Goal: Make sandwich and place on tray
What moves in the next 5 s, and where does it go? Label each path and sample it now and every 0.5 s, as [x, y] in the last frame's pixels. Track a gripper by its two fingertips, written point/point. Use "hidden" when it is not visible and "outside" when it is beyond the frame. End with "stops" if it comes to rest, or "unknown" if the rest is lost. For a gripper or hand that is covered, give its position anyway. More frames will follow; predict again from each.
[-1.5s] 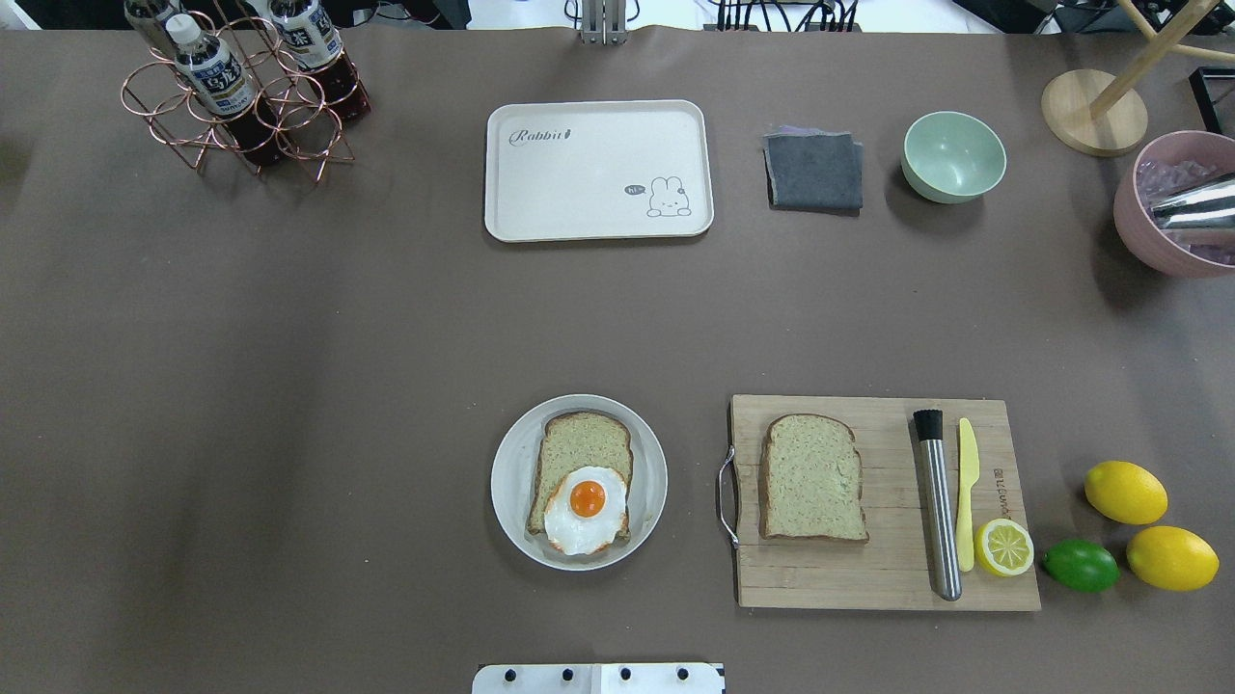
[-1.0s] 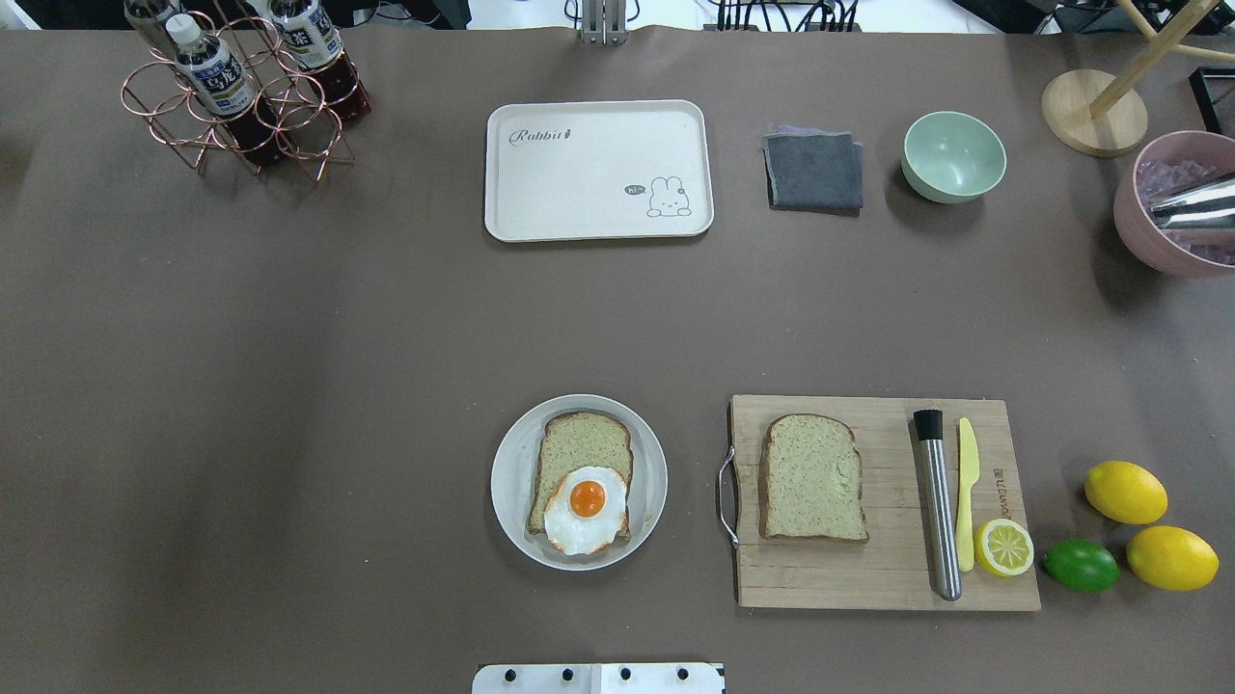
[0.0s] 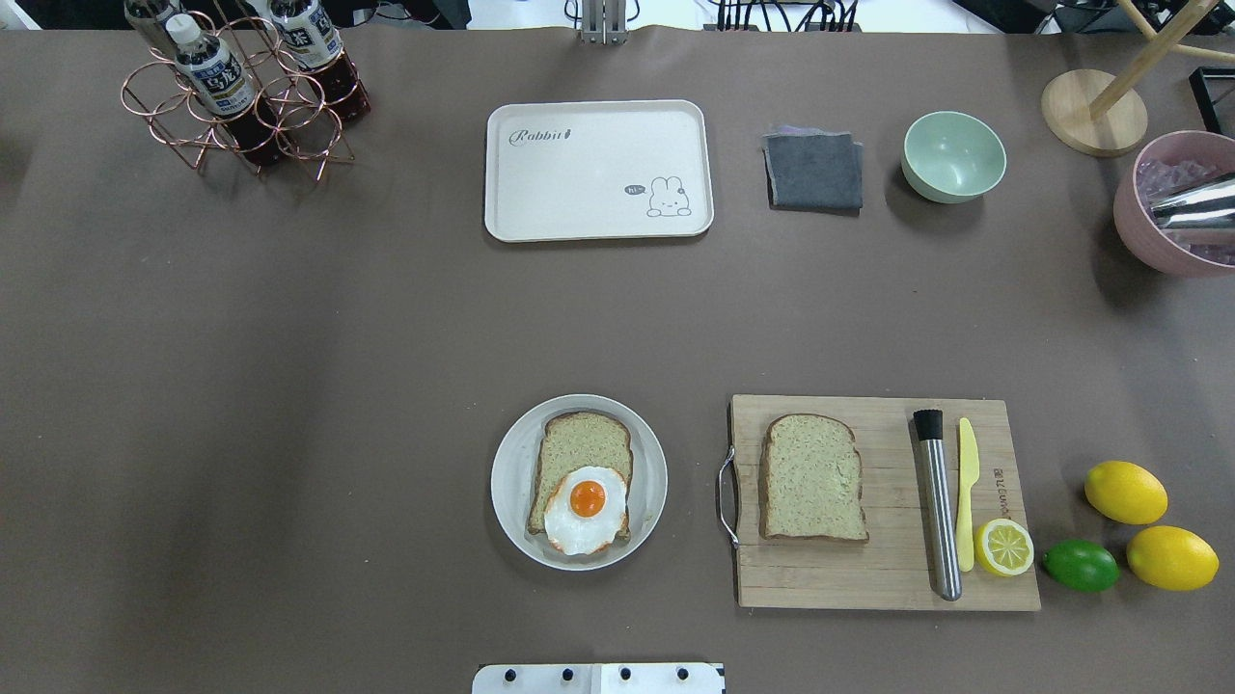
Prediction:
robot's left gripper: outside outside outside outside outside outside outside outside outside [11, 228]/[76, 243] [24, 232]/[88, 246]
robot's right gripper: outside outside outside outside outside outside outside outside [1047, 302]/[1122, 302] [895, 395]/[966, 400] [831, 436]/[892, 438]

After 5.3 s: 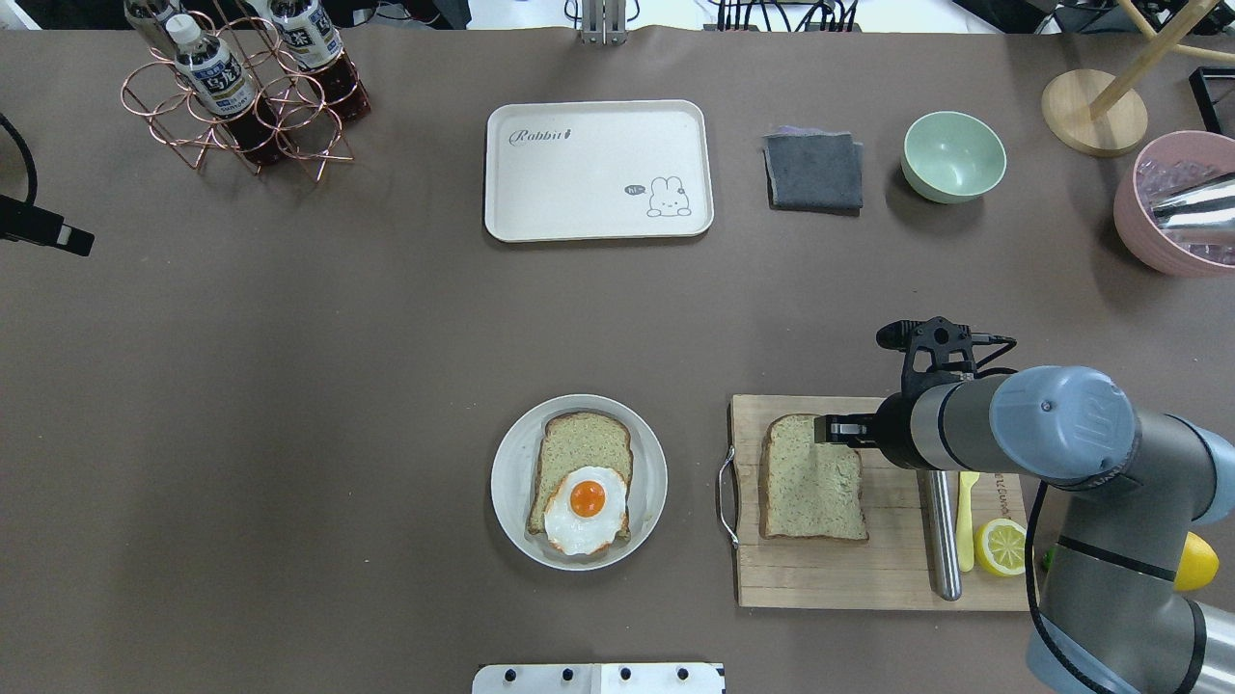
plain bread slice: [812, 476] [812, 476] [812, 476] [813, 476] [814, 478] [811, 472] [764, 465] [681, 482] [599, 498] [582, 481] [580, 465]
robot's right gripper: [822, 433]/[866, 435] [827, 435]/[869, 436] [831, 436]/[867, 437] [830, 442]/[863, 442] [836, 442]/[846, 442] [833, 432]/[841, 432] [792, 420]/[797, 420] [704, 421]/[709, 422] [621, 457]/[626, 458] [614, 441]/[619, 442] [611, 419]/[616, 420]

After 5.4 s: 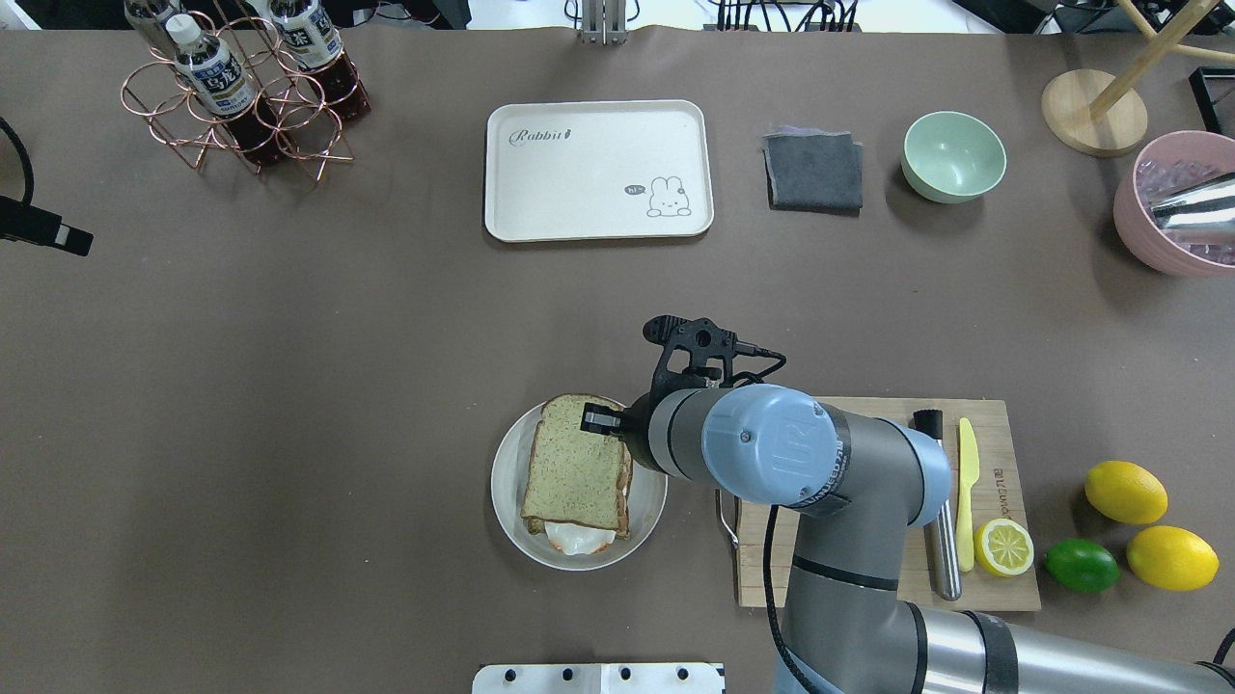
robot's left gripper: [23, 232]/[87, 246] [23, 232]/[87, 246] [24, 232]/[88, 246] [58, 234]/[122, 245] [207, 252]/[273, 255] [349, 292]/[419, 291] [402, 336]/[473, 335] [439, 396]/[508, 399] [470, 434]/[508, 437] [481, 451]/[515, 455] [483, 458]/[513, 462]
robot's right gripper: [610, 425]/[615, 426] [610, 437]/[615, 437] [600, 417]/[645, 422] [671, 342]/[744, 356] [833, 281]/[908, 280] [1052, 257]/[1130, 240] outside outside outside outside outside

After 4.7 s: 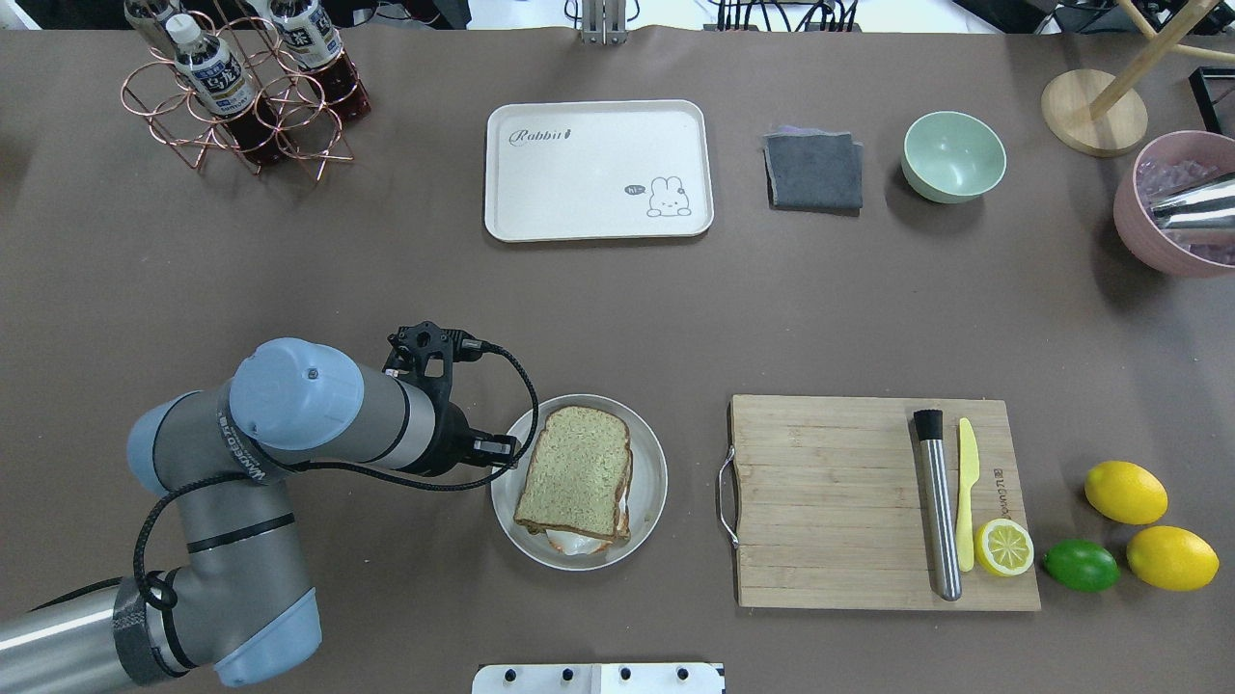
plain bread slice: [575, 474] [575, 474] [575, 474] [576, 472] [570, 442] [556, 358] [556, 247] [574, 168] [592, 150] stops
round white plate: [579, 482] [579, 482] [579, 482] [580, 480] [575, 449] [562, 366] [559, 257] [574, 178] [593, 161] stops
plain bread slice: [581, 476] [581, 476] [581, 476] [582, 474] [577, 444] [563, 362] [561, 254] [578, 177] [596, 160] stops
fried egg: [585, 511] [585, 511] [585, 511] [586, 509] [580, 478] [566, 394] [565, 283] [580, 203] [597, 183] stops
robot's left gripper: [481, 454]/[515, 458] [484, 460]/[512, 464] [487, 462]/[513, 466] [498, 463]/[500, 463] [501, 443]/[502, 443] [478, 345]/[479, 345] [473, 214]/[474, 214] [501, 146]/[502, 146] [527, 143]/[528, 143] [509, 135]/[543, 138] [437, 156]/[502, 161]

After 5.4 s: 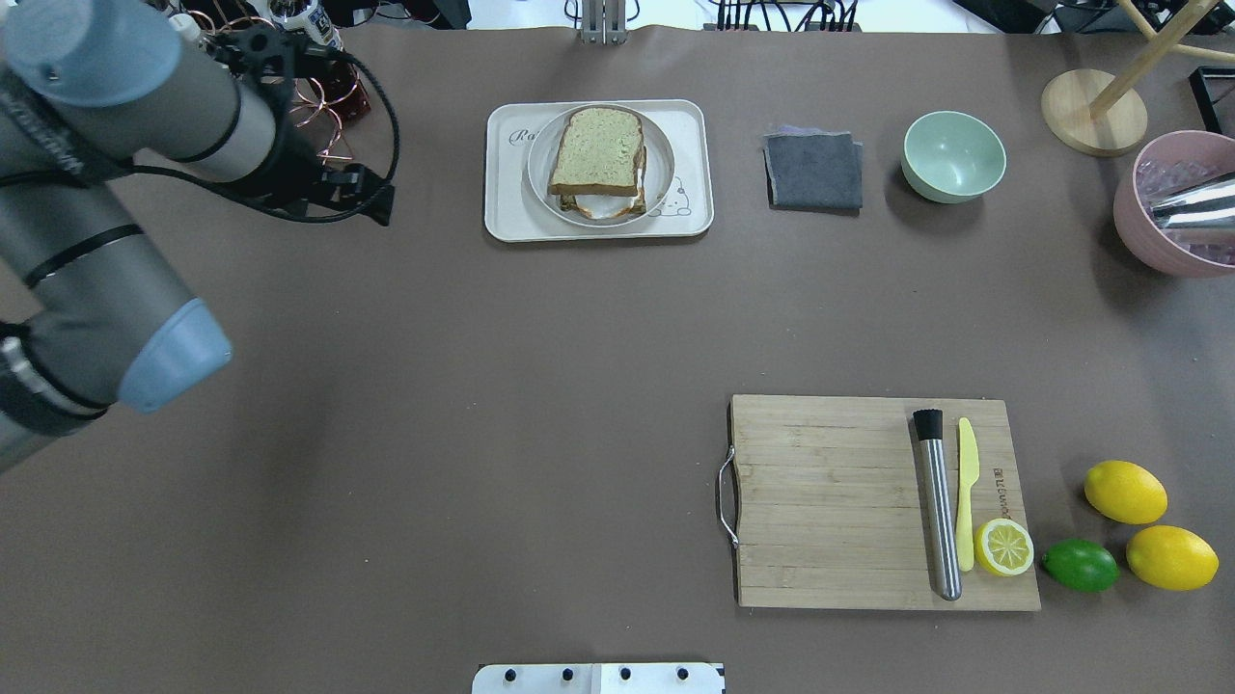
robot's left gripper: [311, 207]/[386, 214] [55, 215]/[140, 238] outside outside outside outside outside stops

